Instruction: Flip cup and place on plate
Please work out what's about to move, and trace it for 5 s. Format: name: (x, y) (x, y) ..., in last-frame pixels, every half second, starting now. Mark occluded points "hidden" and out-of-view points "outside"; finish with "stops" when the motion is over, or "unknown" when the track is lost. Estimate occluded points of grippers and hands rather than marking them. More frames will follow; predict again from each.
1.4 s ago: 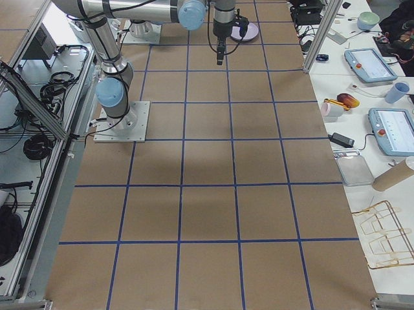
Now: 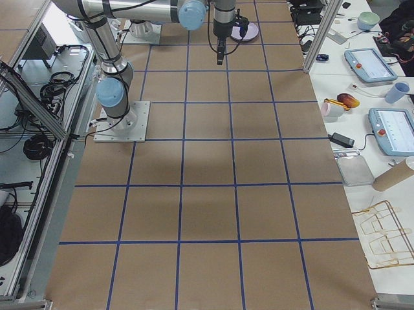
pale teal cup: hidden hidden hidden hidden hidden hidden (241, 1) (242, 4) (244, 9) (245, 14) (245, 19)

